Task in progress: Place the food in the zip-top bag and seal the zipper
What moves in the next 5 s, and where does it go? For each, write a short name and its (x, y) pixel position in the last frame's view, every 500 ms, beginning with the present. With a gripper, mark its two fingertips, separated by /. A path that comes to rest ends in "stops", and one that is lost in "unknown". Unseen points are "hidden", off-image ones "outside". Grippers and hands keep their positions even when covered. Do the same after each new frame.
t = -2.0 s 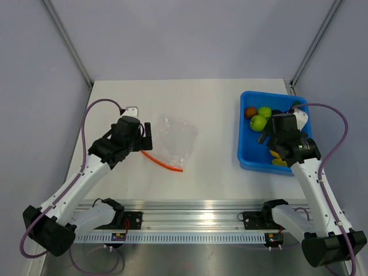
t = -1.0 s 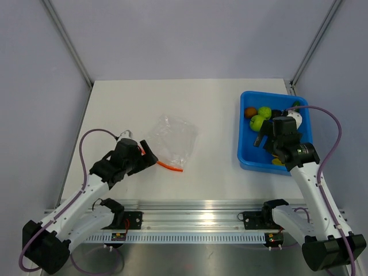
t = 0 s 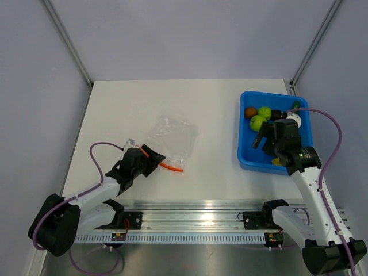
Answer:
clear zip-top bag with orange zipper: (171, 143) (171, 141) (173, 138) (175, 134) (179, 133) (178, 136) (177, 136) (179, 135) (189, 133) (194, 128) (192, 128)
robot's left gripper: (156, 165)/(164, 156) (159, 161)/(166, 154) (161, 157)/(169, 150) (165, 153)/(169, 149) (165, 145)/(165, 145) (167, 137)/(167, 137) (169, 141)/(169, 141) (169, 139)/(169, 139) (164, 134)/(175, 126) (162, 139)/(174, 131) (171, 135)/(178, 130)
robot's right gripper: (255, 142)/(276, 150) (254, 142)/(274, 150) (249, 143)/(268, 150) (248, 144)/(268, 151) (219, 150)/(239, 146) (175, 151)/(191, 139) (170, 147)/(183, 138) (175, 146)/(176, 145) (190, 141)/(190, 141) (190, 136)/(190, 136) (189, 137)/(189, 137)

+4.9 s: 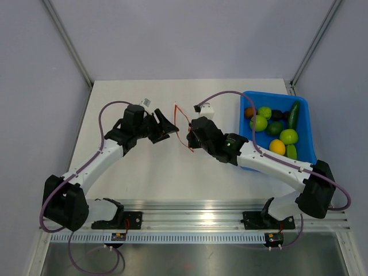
clear zip-top bag with orange zipper: (193, 128) (185, 128) (178, 125) (178, 143) (178, 142) (179, 142) (179, 143) (179, 143) (182, 142) (202, 135) (214, 140)
green apple: (258, 123) (258, 123) (258, 123) (258, 123) (258, 123) (258, 123) (258, 123) (256, 122) (259, 123) (266, 121) (255, 124)
robot's left gripper: (170, 135)/(178, 129) (174, 129)/(174, 129) (168, 115)/(168, 115) (180, 136)/(180, 136) (184, 134)/(184, 134) (186, 134)/(186, 134) (187, 135)/(187, 135) (186, 135)/(186, 135) (187, 135)/(187, 135) (209, 126)/(209, 126) (226, 131)/(226, 131)
robot's right gripper: (188, 136)/(188, 136) (193, 136)/(193, 136) (192, 136)/(192, 136) (201, 145)/(215, 149) (272, 119)/(288, 131) (258, 121)/(273, 130) (252, 118)/(267, 125) (252, 118)/(264, 124) (256, 119)/(268, 126) (264, 118)/(277, 125) (252, 123)/(264, 128)

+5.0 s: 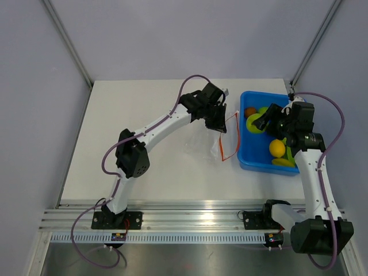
clear zip-top bag with orange zipper: (214, 140) (212, 137) (223, 133) (221, 134) (220, 134) (219, 134) (219, 134) (219, 134) (222, 133) (220, 133) (218, 134)
green apple: (256, 124) (231, 128) (233, 131) (220, 139) (216, 141) (215, 141) (214, 141) (214, 141) (215, 141) (214, 140) (210, 137)
round yellow-orange citrus fruit: (277, 148) (277, 148) (277, 148) (277, 148) (277, 148) (277, 148) (278, 146) (274, 132) (246, 118) (231, 126) (219, 140)
robot's left gripper: (225, 131)/(225, 131) (223, 129)/(223, 129) (230, 121)/(230, 121) (224, 125)/(224, 125) (217, 126)/(217, 126) stops
robot's right gripper: (254, 122)/(266, 128) (231, 128)/(242, 131) (229, 130)/(240, 132) (231, 125)/(246, 128) (274, 134)/(291, 145) (272, 142)/(287, 154) (271, 142)/(284, 152) (270, 127)/(283, 137) (238, 117)/(252, 121) (224, 123)/(241, 127) (264, 116)/(282, 124)

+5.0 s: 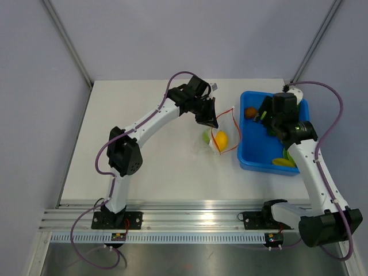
clear zip-top bag with orange zipper: (218, 134) (216, 132) (214, 133) (214, 133) (214, 133) (213, 133) (211, 138) stops
green apple: (210, 137) (208, 136) (207, 135) (207, 135) (206, 135) (206, 134) (203, 132) (204, 132) (204, 132) (204, 132) (207, 132)
round yellow-orange citrus fruit: (219, 140) (217, 139) (216, 140) (215, 140) (215, 139) (214, 139) (212, 142) (205, 145) stops
dark green lime: (275, 128) (275, 128) (275, 128) (275, 127) (258, 119) (228, 124) (221, 144) stops
green apple: hidden (289, 137) (289, 137) (289, 137) hidden hidden (289, 137) (289, 137) (288, 137) (287, 136) (286, 128)
dark green cucumber: (294, 116) hidden hidden hidden (294, 116) (294, 116) (294, 116) hidden hidden hidden (292, 130)
robot's right gripper: (259, 116)/(276, 123) (271, 124)/(287, 134) (268, 123)/(280, 131) (269, 125)/(279, 133) (269, 117)/(280, 125) (221, 127)/(235, 129) (224, 126)/(243, 129) (279, 127)/(294, 137) (276, 132)/(293, 141) (280, 132)/(294, 138) (283, 120)/(298, 130)

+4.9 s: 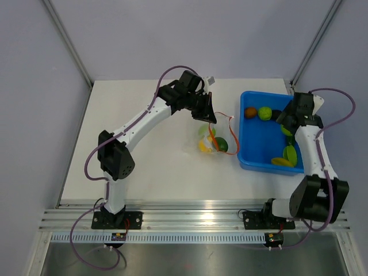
clear zip-top bag with orange zipper: (213, 136) (214, 136) (215, 135) (218, 135) (218, 133) (222, 126) (214, 127) (201, 134) stops
green apple: (207, 132) (208, 131) (208, 131) (212, 132) (212, 133) (221, 130) (208, 131) (188, 135) stops
round yellow-orange citrus fruit: (206, 144) (207, 144) (207, 143) (206, 146) (205, 147) (218, 147) (207, 148) (187, 150) stops
dark green lime: (220, 145) (221, 144) (221, 144) (222, 142) (221, 141) (225, 137) (215, 139) (200, 145) stops
green apple: (289, 128) (257, 126) (228, 126) (222, 132) (220, 127) (225, 119) (217, 121) (204, 129) stops
blue plastic bin: (276, 132) (276, 132) (276, 132) (276, 132) (276, 132) (276, 132) (276, 132) (276, 132) (276, 132) (276, 132) (261, 124)
brown kiwi: (250, 113) hidden hidden hidden (250, 113) hidden hidden hidden (250, 113) (250, 113) (229, 115)
bumpy light green fruit: (265, 113) hidden hidden (265, 113) hidden hidden hidden (265, 113) (265, 113) (265, 113) (241, 112)
dark purple fruit: (276, 115) (276, 115) (276, 115) (276, 115) hidden hidden hidden (276, 115) (276, 115) (276, 115) (251, 110)
small dark red plum: hidden hidden (287, 116) (287, 116) (287, 116) (287, 116) (287, 116) (287, 116) (287, 116) (287, 116) (261, 108)
dark green cucumber: (292, 130) (292, 130) (292, 130) (292, 130) (292, 130) (292, 130) (292, 130) (292, 130) (292, 130) (292, 130) (272, 119)
green star fruit: (290, 154) hidden hidden hidden hidden hidden hidden hidden hidden (290, 154) (278, 138)
yellow star fruit: (283, 163) (283, 163) (283, 163) (283, 163) (283, 163) (283, 163) (283, 163) (283, 163) hidden hidden (277, 146)
robot's left gripper: (216, 122)/(216, 122) (219, 119)/(219, 119) (218, 120)/(218, 120) (220, 118)/(220, 118) (218, 116)/(218, 116) (216, 115)/(216, 115) (205, 109)/(205, 109) (204, 118)/(204, 118) stops
robot's right gripper: (283, 122)/(298, 132) (244, 120)/(261, 126) (222, 123)/(237, 128) (215, 127)/(233, 132) (230, 125)/(246, 130) (238, 143)/(238, 143) (230, 121)/(230, 121) (242, 117)/(259, 122) (265, 155)/(275, 171) (267, 163)/(271, 179) (274, 153)/(275, 156)

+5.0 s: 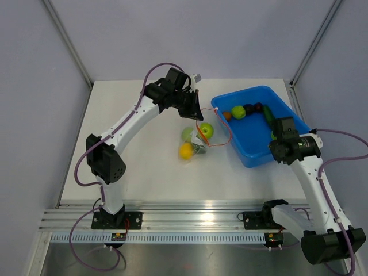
green apple: (206, 131) (206, 133) (206, 133) (203, 128) (200, 124) stops
brown kiwi: (227, 116) (223, 121) (222, 122) (225, 120) (228, 117) stops
small dark red plum: (258, 107) (251, 109) (253, 110) (256, 110) (260, 109) stops
dark green cucumber: (270, 118) (263, 112) (264, 115) (267, 116) stops
green star fruit: (277, 137) (251, 121) (248, 120) (251, 121) (254, 121) stops
yellow star fruit: (277, 146) (258, 128) (255, 128) (257, 129) (259, 130) (259, 130) (259, 130) (261, 136) (259, 138) stops
robot's left gripper: (203, 119)/(203, 119) (201, 120)/(201, 120) (201, 120)/(201, 120) (200, 110)/(200, 110) (196, 112)/(196, 112) (193, 113)/(193, 113) (192, 113)/(192, 113) (192, 113)/(192, 113) (193, 113)/(193, 113) stops
robot's right gripper: (275, 148)/(276, 152) (280, 138)/(282, 141) (279, 159)/(280, 163) (268, 152)/(275, 169) (272, 132)/(285, 148) (254, 121)/(267, 133) (253, 126)/(265, 137) (256, 128)/(264, 136) (265, 130)/(268, 133) (260, 124)/(273, 134) (255, 132)/(272, 133)

